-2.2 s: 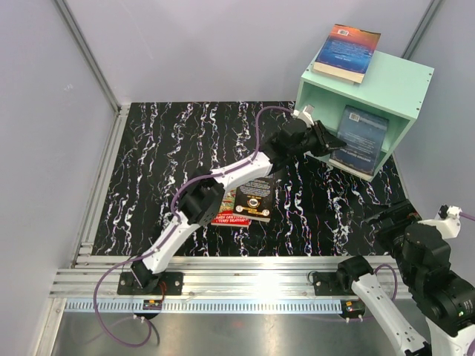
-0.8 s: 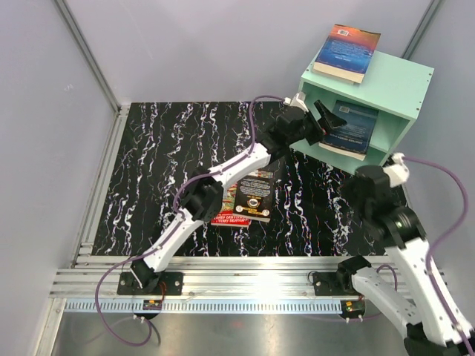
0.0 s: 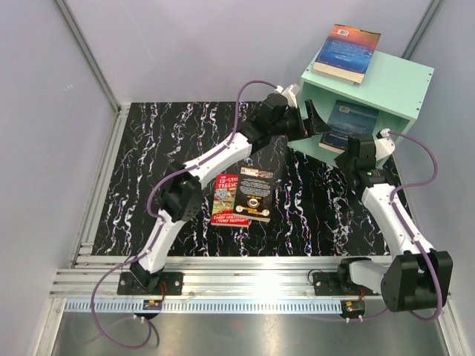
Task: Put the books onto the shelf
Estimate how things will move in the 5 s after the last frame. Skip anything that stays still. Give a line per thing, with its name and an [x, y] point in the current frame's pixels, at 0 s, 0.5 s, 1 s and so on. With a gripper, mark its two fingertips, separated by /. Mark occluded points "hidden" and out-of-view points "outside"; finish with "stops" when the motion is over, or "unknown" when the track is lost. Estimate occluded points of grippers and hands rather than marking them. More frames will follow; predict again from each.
dark blue book: [350, 127] [351, 122] [352, 115] stops
robot's left gripper: [310, 135]/[329, 129] [292, 161]/[310, 158] [263, 188]/[281, 187] [254, 197]/[272, 197] [227, 191]/[248, 190] [220, 200]/[242, 199] [229, 196]/[250, 194] [236, 197]/[253, 195] [231, 209]/[247, 206] [226, 212]/[241, 207] [229, 213]/[245, 204]
robot's right gripper: [343, 159]/[343, 159] [345, 153]/[345, 153] [349, 148]/[349, 148] [342, 140]/[342, 140] [324, 146]/[335, 162] [285, 182]/[296, 196] [275, 189]/[283, 200] [269, 193]/[271, 196] [267, 194]/[268, 195] stops

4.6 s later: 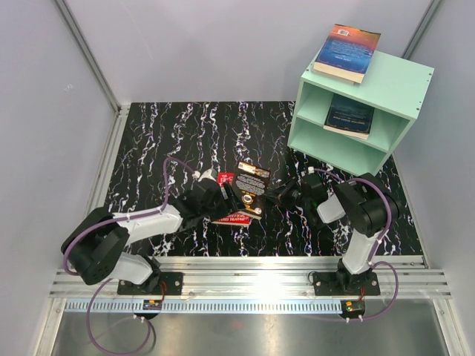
black book with gold emblem: [250, 190] [250, 190] [251, 191] [249, 191] [241, 191] [277, 177] [310, 162] [328, 146] [346, 131] [356, 119] [350, 115]
robot's left gripper: [229, 213]/[244, 206] [228, 213]/[244, 203] [231, 206]/[239, 200] [231, 201]/[237, 198] [227, 192]/[230, 191] [242, 183]/[245, 183] [304, 157]/[306, 156] [333, 142]/[335, 141] [331, 130]/[333, 129] [336, 123]/[338, 121] [334, 125]/[336, 123]
robot's right gripper: [266, 194]/[266, 195] [265, 196]/[265, 196] [265, 201]/[265, 201] [262, 204]/[262, 204] [265, 204]/[265, 204] [308, 177]/[318, 188] [370, 207]/[378, 219] [376, 215]/[386, 228] [373, 217]/[384, 231] [374, 221]/[385, 235] [371, 224]/[383, 237]

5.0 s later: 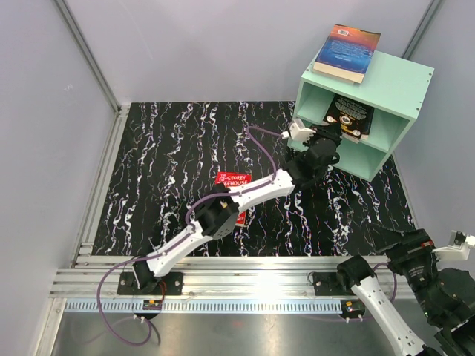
robot's left gripper: [334, 125]/[336, 123] [333, 126]/[344, 113] [326, 143]/[341, 131] [274, 162]/[290, 155] [221, 188]/[239, 184] [202, 198]/[220, 193] [200, 205]/[218, 200] [196, 208]/[216, 202] [185, 196]/[206, 187] [210, 191]/[229, 184] [219, 191]/[236, 186]
robot's right gripper: [371, 224]/[383, 237] [364, 223]/[377, 238] [362, 223]/[375, 237] [354, 212]/[354, 212] [314, 158]/[314, 158] [328, 135]/[328, 135] [343, 136]/[343, 136] [336, 140]/[337, 142] [278, 185]/[294, 197] [257, 195]/[270, 207] [236, 186]/[245, 197]

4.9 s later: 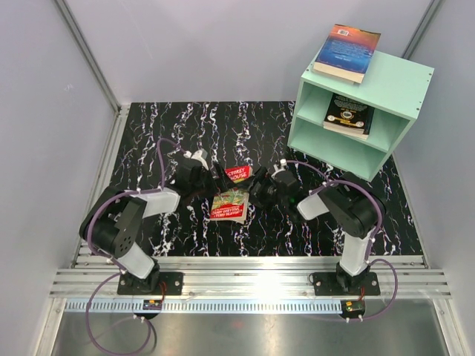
red Treehouse book: [232, 194] [237, 196] [257, 201] [292, 186] [311, 178] [317, 174] [322, 174] [330, 178] [336, 190] [338, 183] [347, 165]
robot's left gripper: [218, 192]/[235, 186] [223, 191]/[240, 185] [224, 202]/[239, 196] [249, 194]/[262, 190] [271, 200]/[285, 191] [283, 190]/[294, 184] [293, 181]/[294, 181] [297, 183]/[299, 183] [321, 172]/[323, 172] [323, 167]/[325, 167] [327, 124]/[328, 123]
robot's right gripper: [236, 186]/[246, 198] [245, 193]/[245, 194] [265, 198]/[266, 198] [305, 189]/[306, 189] [315, 176]/[316, 177] [325, 175]/[326, 176] [330, 173]/[331, 174] [327, 181]/[340, 194] [419, 207]/[421, 218] [408, 209]/[416, 222] [410, 212]/[417, 224]

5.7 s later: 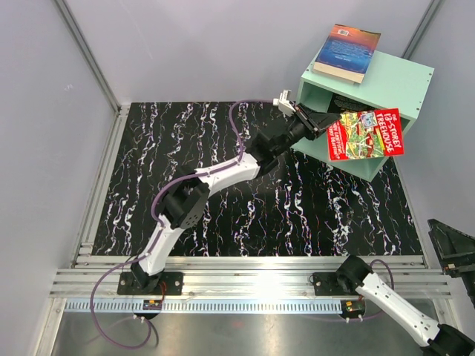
red Treehouse book: [365, 134] [346, 157] [354, 143] [362, 121] [359, 117] [356, 116] [352, 117] [350, 117] [351, 117] [353, 113] [356, 110]
robot's left gripper: [336, 117]/[337, 115] [327, 138]/[328, 136] [330, 126]/[331, 124] [330, 109]/[331, 106] [324, 107]/[324, 105] [322, 119]/[325, 101] [314, 132]/[321, 114] [274, 159]/[287, 146] [234, 184]/[251, 176] [224, 188]/[243, 181] [219, 191]/[238, 184]
robot's right gripper: [433, 219]/[434, 230] [433, 218]/[433, 230] [434, 220]/[434, 232] [438, 221]/[435, 232] [452, 224]/[443, 234] [446, 225]/[437, 236] [434, 223]/[428, 234] [355, 202]/[355, 202] [333, 164]/[333, 164] [334, 154]/[334, 154] [350, 137]/[350, 137]

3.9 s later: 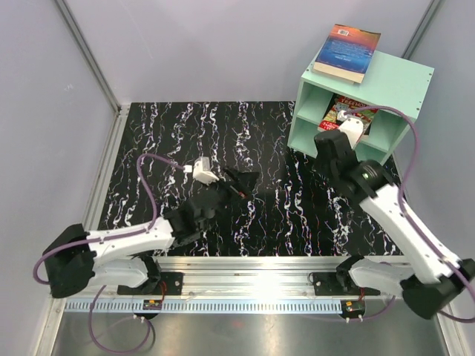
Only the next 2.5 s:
red Treehouse book: [350, 117] [353, 114] [355, 110] stops
robot's left gripper: [240, 180]/[257, 173] [225, 187]/[243, 180] [220, 191]/[239, 184] [219, 195]/[238, 188] [218, 195]/[238, 188] [203, 196]/[225, 190]
robot's right gripper: [324, 160]/[324, 160] [334, 155]/[334, 155] [346, 140]/[346, 140] [353, 135]/[353, 135] [343, 154]/[343, 154] [303, 192]/[324, 195]

